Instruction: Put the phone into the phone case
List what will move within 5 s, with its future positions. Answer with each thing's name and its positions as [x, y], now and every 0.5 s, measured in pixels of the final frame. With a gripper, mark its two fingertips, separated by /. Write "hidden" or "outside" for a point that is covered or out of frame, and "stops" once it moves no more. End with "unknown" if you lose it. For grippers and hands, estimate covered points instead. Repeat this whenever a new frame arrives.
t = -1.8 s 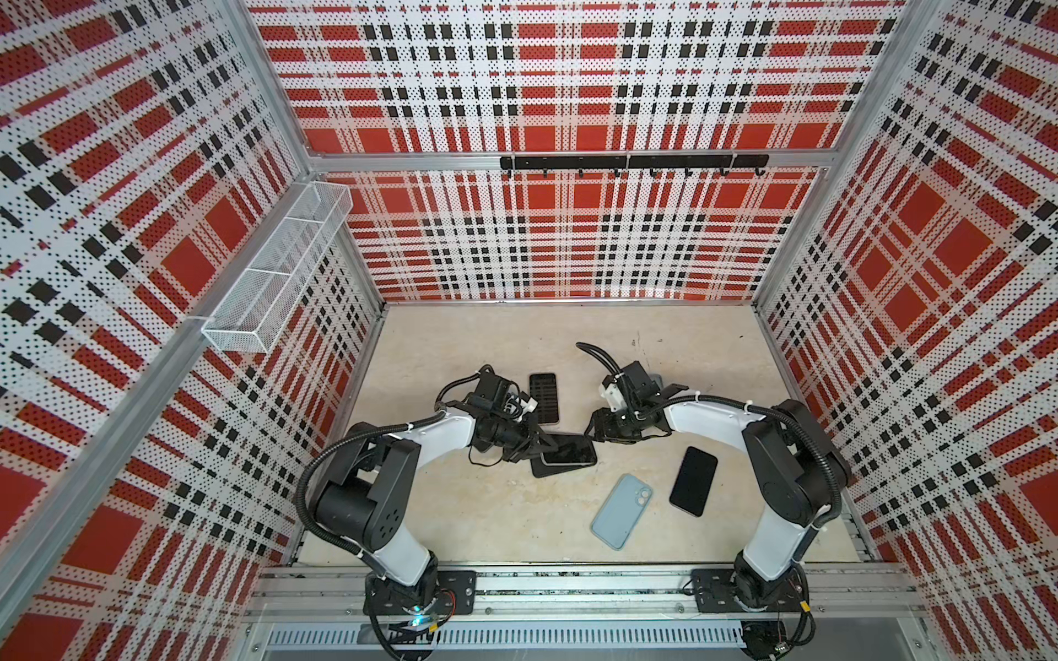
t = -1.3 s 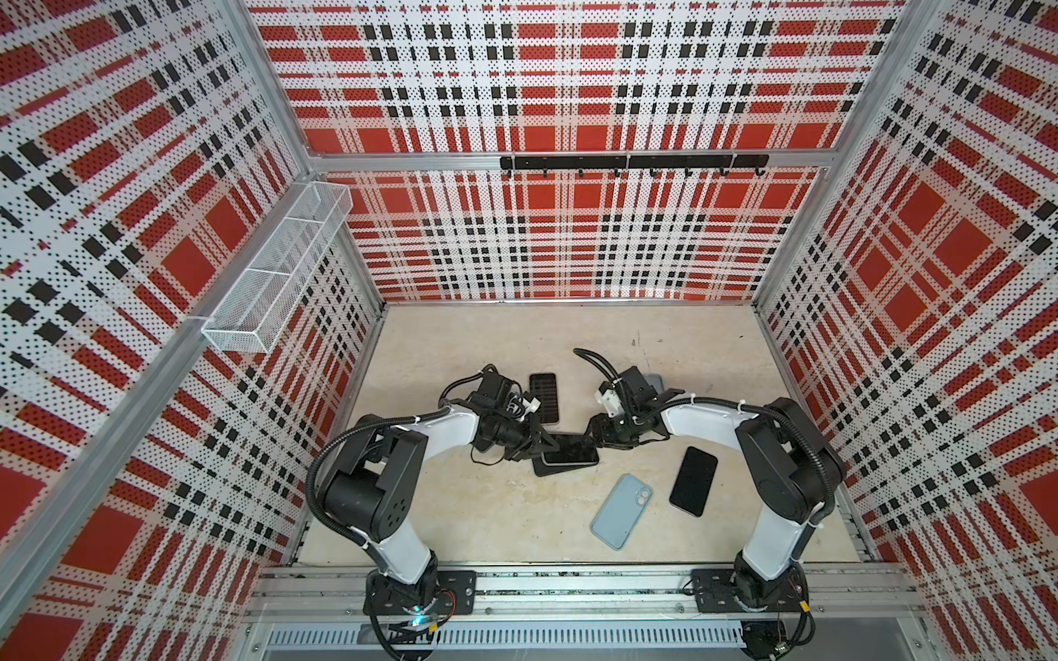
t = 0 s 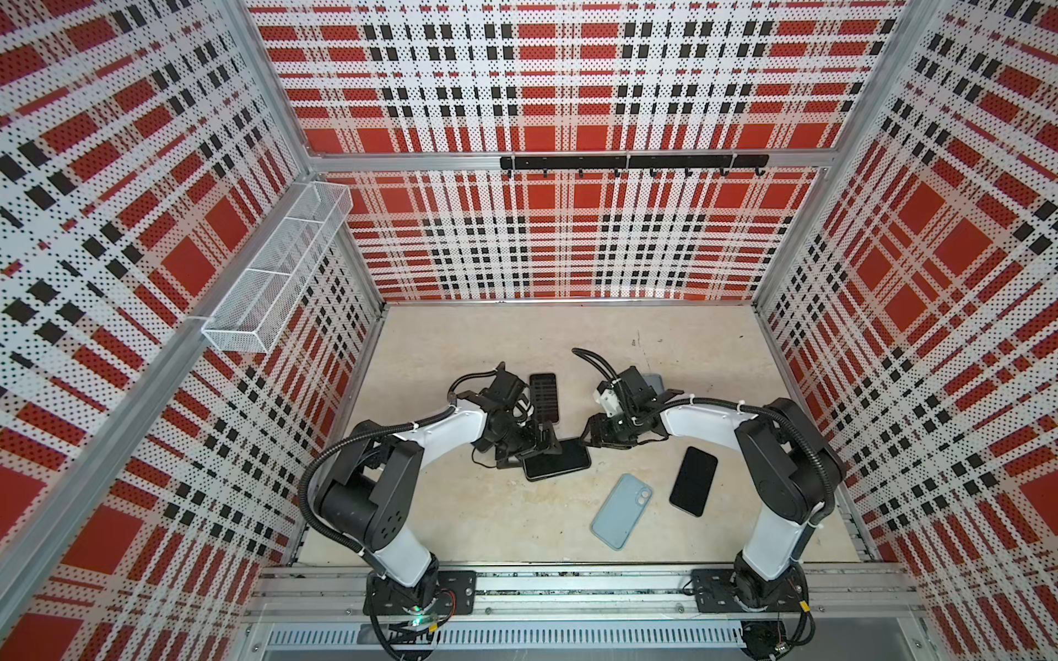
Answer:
black phone: [557, 458] [557, 458] [557, 458] [558, 457] [559, 456] [559, 455] [561, 448] [565, 444] [565, 432] [561, 415] [561, 407]
black phone case: [557, 459] [557, 459] [557, 459] [558, 459] [559, 456] [559, 456] [561, 450] [565, 445] [565, 433] [561, 416] [561, 408]
robot's left gripper: [527, 463]/[561, 452] [522, 448]/[557, 439] [521, 465]/[545, 457] [526, 469]/[535, 464] [529, 468]/[532, 466] [529, 469]/[532, 468] [530, 469]/[533, 468] [537, 469]/[541, 467] [511, 444]/[526, 435] [521, 407]/[534, 396] [530, 406]/[535, 402]
robot's right gripper: [581, 442]/[598, 444] [580, 440]/[597, 442] [577, 442]/[593, 443] [572, 445]/[588, 446] [570, 444]/[585, 445] [570, 443]/[583, 444] [570, 446]/[579, 446] [568, 449]/[570, 449] [574, 435]/[576, 435] [567, 417]/[567, 416] [569, 412]/[568, 412]

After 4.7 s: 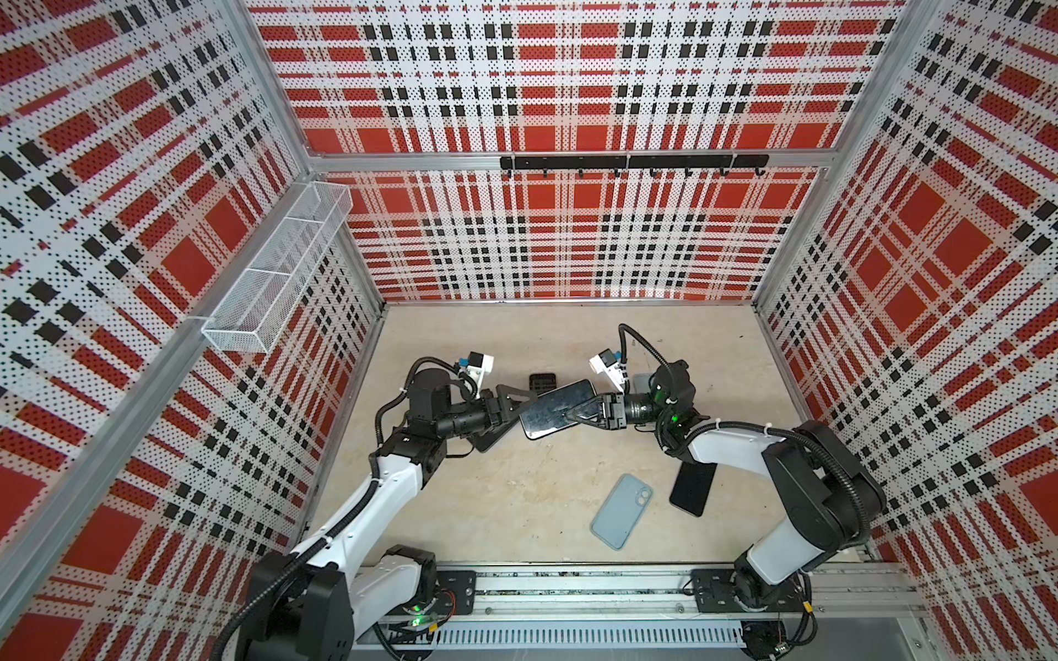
black phone: [559, 408] [562, 407] [566, 405] [571, 405] [576, 405] [581, 405] [581, 405] [582, 403] [585, 402] [589, 402] [592, 380]
black phone case: [559, 410] [562, 408] [566, 405] [571, 405] [576, 405] [581, 405] [581, 405] [582, 403] [585, 402] [589, 402] [592, 380]
robot's left gripper: [527, 405]/[536, 398] [532, 405]/[535, 402] [538, 404]/[540, 402] [541, 404]/[543, 403] [552, 409]/[554, 408] [554, 411]/[555, 410] [556, 411]/[559, 408] [562, 409]/[563, 408] [568, 413]/[570, 411] [583, 415]/[583, 414] [590, 396]/[591, 396]
robot's right gripper: [568, 414]/[568, 414] [570, 412]/[569, 412] [573, 405]/[572, 404] [584, 385]/[584, 384] [586, 375]/[584, 376] [587, 375]/[588, 376] [582, 374]/[581, 373] [584, 370]/[583, 370] [584, 372]/[583, 371] [583, 372]/[583, 372] [584, 360]/[591, 358]

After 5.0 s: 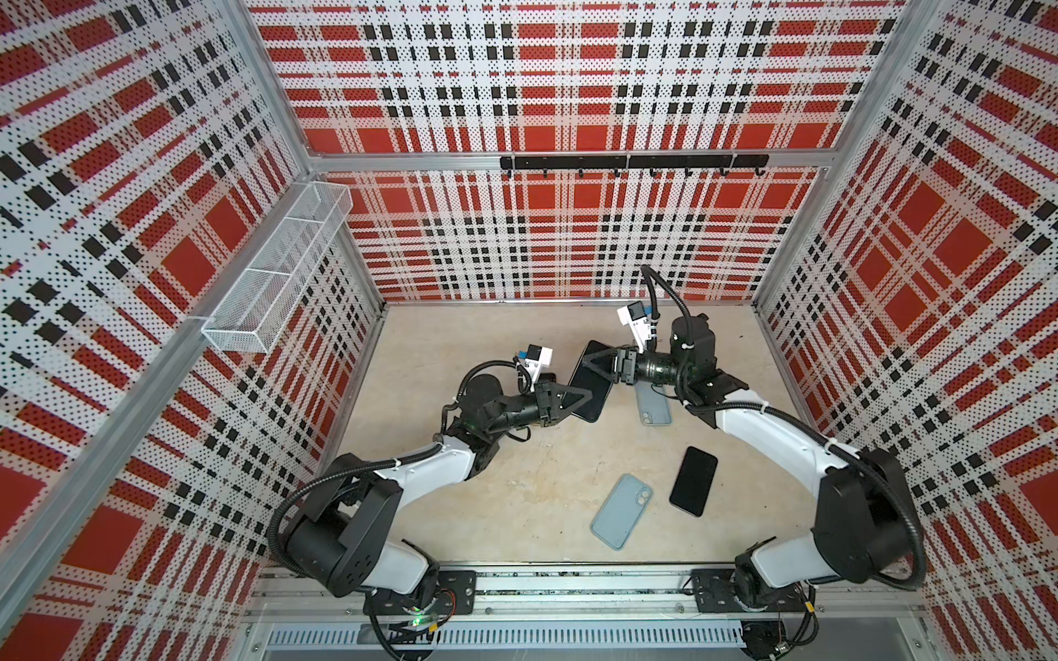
black phone: [592, 380] [581, 360] [573, 347] [568, 342] [568, 343] [570, 348] [571, 353] [570, 369] [569, 377] [561, 362] [567, 342]
black phone case: [592, 380] [581, 360] [573, 347] [568, 342] [568, 343] [570, 348] [571, 353] [570, 369] [569, 377] [561, 362] [567, 342]
robot's left gripper: [590, 396]/[591, 396] [584, 371]/[584, 370] [577, 362]/[578, 361] [573, 355]/[574, 354] [576, 356]/[576, 355] [575, 356]/[578, 352] [545, 352]/[554, 346] [552, 365]/[558, 365] [556, 368]/[556, 368] [548, 356]/[549, 356] [552, 333]/[552, 332]
robot's right gripper: [584, 360]/[591, 358] [602, 364]/[610, 365] [590, 363]/[593, 364] [587, 369]/[589, 371] [582, 364]/[582, 365] [581, 362]/[581, 363] [599, 355]/[599, 355] [593, 389]/[593, 389] [592, 392]/[591, 392] [602, 359]/[600, 360] [592, 363]/[592, 366]

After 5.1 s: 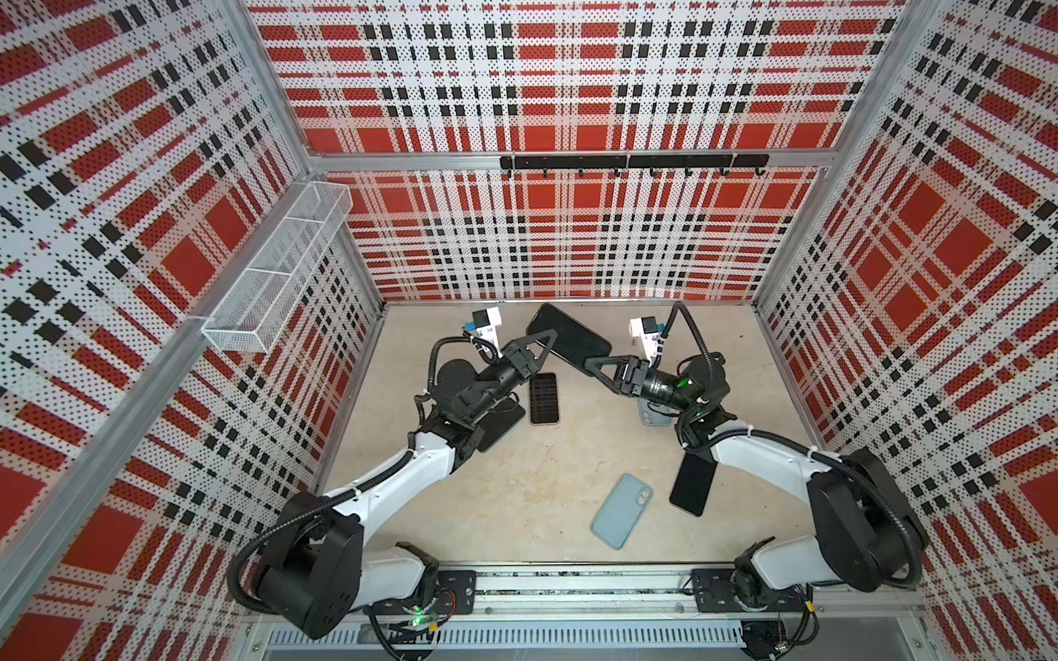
black phone: [569, 339] [569, 337] [582, 359] [570, 438] [575, 436] [584, 437] [591, 426] [589, 399] stops
black phone case: [569, 339] [569, 337] [582, 359] [570, 438] [575, 436] [584, 437] [591, 426] [589, 399] stops
robot's left gripper: [554, 333]/[555, 332] [555, 332]/[556, 331] [517, 330]/[540, 333] [563, 403]/[583, 416] [575, 420]/[582, 428] [584, 422]/[585, 423] [588, 411]/[589, 411] [581, 394]/[583, 393] [580, 387]/[582, 386] [565, 384]/[579, 376] [548, 333]/[585, 336]
robot's right gripper: [588, 361]/[587, 364] [584, 354]/[583, 355] [599, 370]/[599, 370] [593, 440]/[594, 439] [599, 437]/[599, 436] [607, 428]/[607, 427] [636, 378]/[644, 381] [661, 381]/[671, 385] [659, 389]/[670, 394] [660, 397]/[673, 402] [680, 414]/[705, 423]

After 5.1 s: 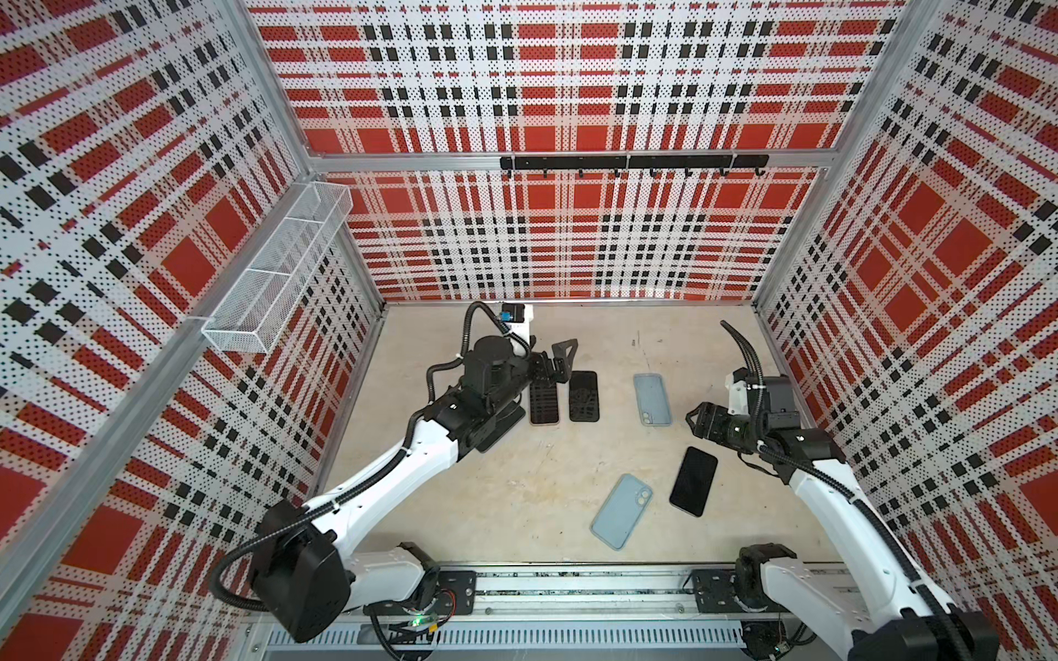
black phone: [494, 425] [494, 425] [494, 424] [493, 423] [492, 422] [492, 425] [494, 442] [495, 443] [496, 443] [498, 443] [520, 448]
robot's left gripper: [537, 337]/[576, 342] [476, 404]/[515, 398] [472, 431]/[511, 434] [470, 418]/[506, 424] [479, 418]/[505, 423] [483, 423]/[509, 428] [496, 437]/[521, 440] [484, 439]/[519, 442] [473, 451]/[512, 454] [486, 442]/[513, 445] [505, 447]/[533, 453]
robot's right gripper: [687, 417]/[715, 427] [688, 425]/[716, 434] [674, 413]/[699, 420] [668, 410]/[692, 416] [672, 406]/[696, 411] [671, 403]/[693, 408] [659, 398]/[678, 404] [643, 401]/[659, 407] stops

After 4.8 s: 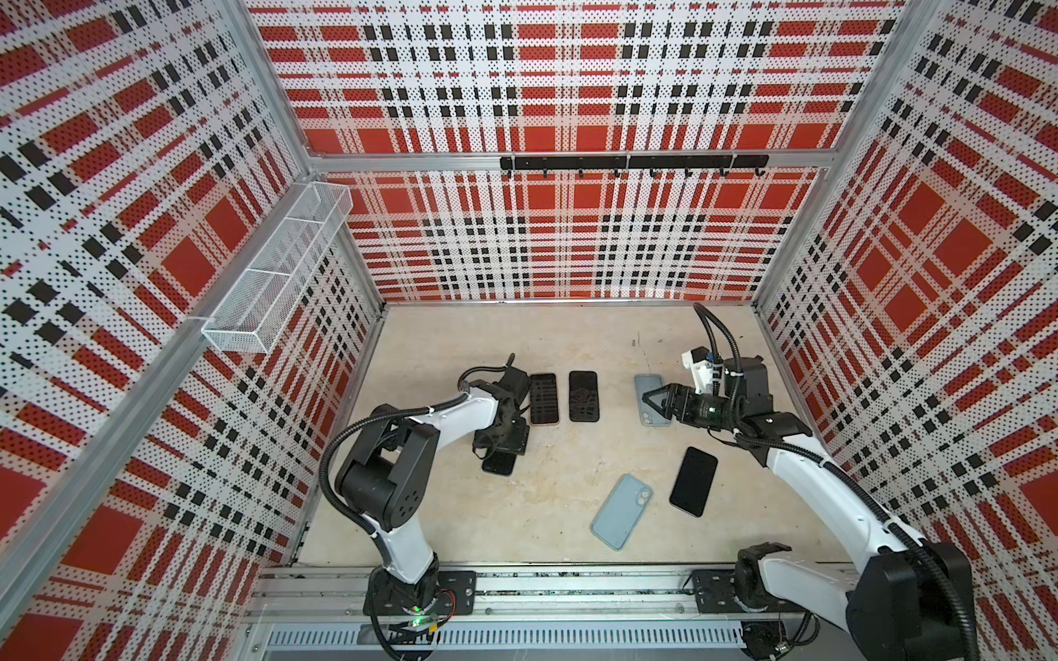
black phone: [504, 446] [537, 450] [560, 449] [575, 445] [614, 412] [687, 412] [728, 423] [732, 429] [729, 432] [722, 434] [714, 432]
light blue phone case: [653, 398] [653, 398] hidden hidden [653, 398] [653, 398] [653, 398] [652, 398] [616, 408] [580, 427] [571, 448]
robot's left gripper: [492, 444]/[519, 449] [523, 442]/[551, 452] [554, 436]/[580, 449] [564, 431]/[590, 446] [572, 410]/[607, 429] [606, 383]/[645, 389] [634, 393]/[662, 397] [639, 402]/[639, 402] [606, 404]/[606, 404] [544, 461]/[544, 461] [551, 488]/[551, 488]
robot's right gripper: [643, 397]/[660, 403] [617, 410]/[632, 414] [580, 421]/[590, 425] [578, 415]/[579, 416] [608, 394]/[609, 394] [709, 385]/[713, 385] [740, 408]/[744, 409] [741, 411]/[745, 411] [742, 414]/[746, 415] [728, 414]/[732, 415] [722, 412]/[725, 412]

